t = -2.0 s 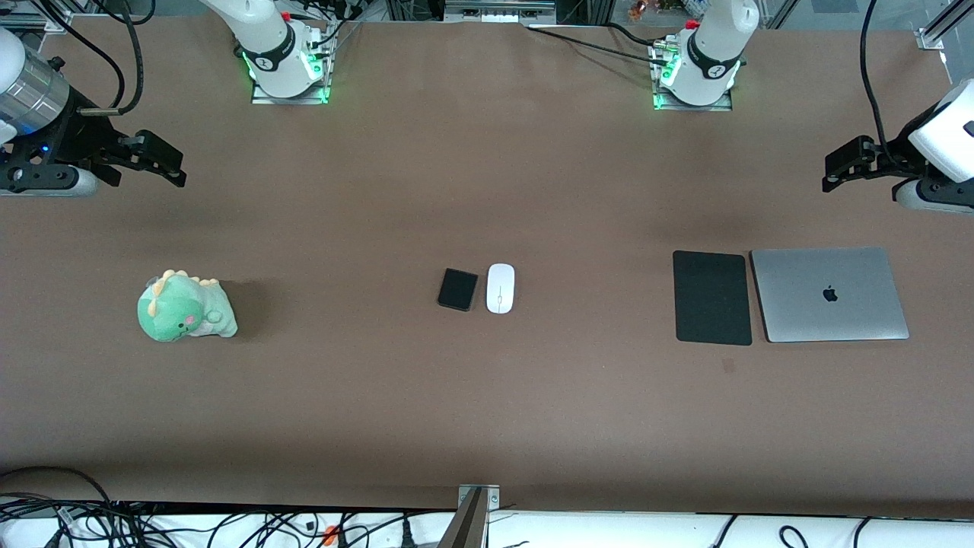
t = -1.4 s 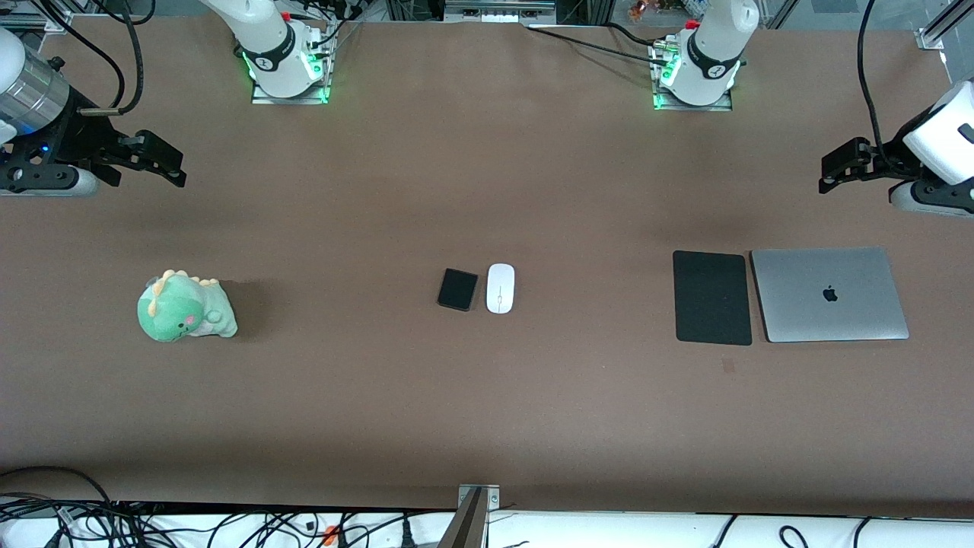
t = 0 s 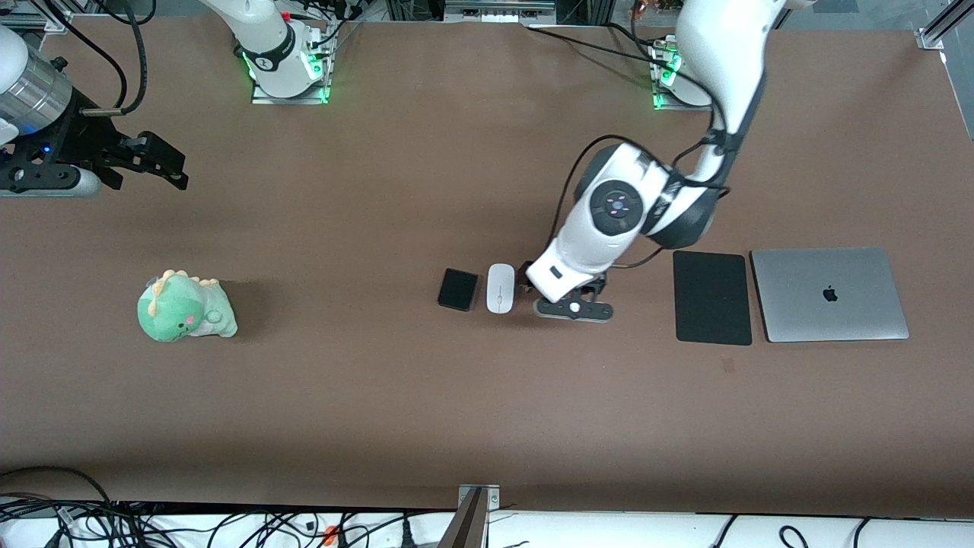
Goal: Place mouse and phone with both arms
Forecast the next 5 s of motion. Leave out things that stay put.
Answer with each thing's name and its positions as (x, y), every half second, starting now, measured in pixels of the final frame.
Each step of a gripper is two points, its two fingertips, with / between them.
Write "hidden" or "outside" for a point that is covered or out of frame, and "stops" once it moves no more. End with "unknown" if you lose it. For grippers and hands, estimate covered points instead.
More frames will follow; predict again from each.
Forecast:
white computer mouse: (501, 288) (501, 288) (501, 288) (500, 288) (518, 296) (608, 304) (693, 301) (718, 296) stops
robot's left gripper: (530, 287)/(573, 292) (489, 293)/(529, 295) (483, 284)/(521, 289) (480, 281)/(517, 285) (494, 292)/(520, 294) (592, 305)/(620, 303) (704, 303)/(732, 302) (711, 294)/(737, 295) (706, 288)/(734, 290) (702, 290)/(742, 294) (716, 299)/(764, 305)
robot's right gripper: (124, 185)/(183, 185) (127, 194)/(187, 193) (129, 193)/(189, 192) (168, 198)/(226, 195) (207, 223)/(261, 220) (239, 237)/(290, 238) (321, 255)/(368, 262) (389, 265)/(430, 276) (437, 268)/(475, 278) (439, 278)/(477, 286) (442, 279)/(479, 286)

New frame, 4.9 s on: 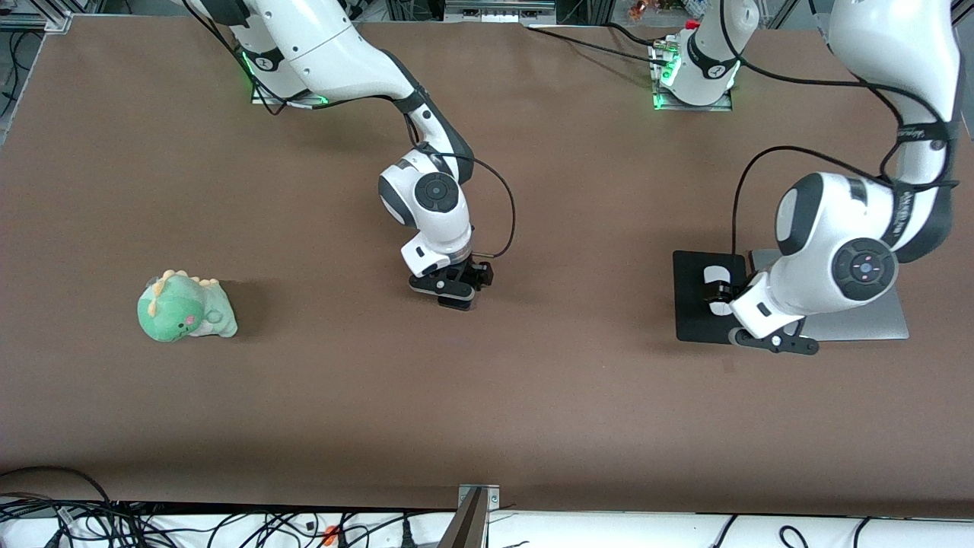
small black phone: (458, 289) (447, 293) (435, 297) (354, 306) (297, 303) (283, 297) stops
robot's left gripper: (711, 297)/(759, 304) (755, 289)/(812, 295) (821, 237)/(885, 239) (816, 198)/(879, 200) (805, 197)/(868, 200) (797, 195)/(860, 199) stops
robot's right gripper: (441, 279)/(479, 286) (443, 281)/(476, 287) (429, 288)/(461, 291) (334, 305)/(370, 303) (271, 295)/(306, 291) (268, 290)/(301, 286) (262, 293)/(300, 290) (256, 293)/(297, 291) (213, 247)/(263, 247) (169, 179)/(224, 178) (159, 176)/(215, 174)

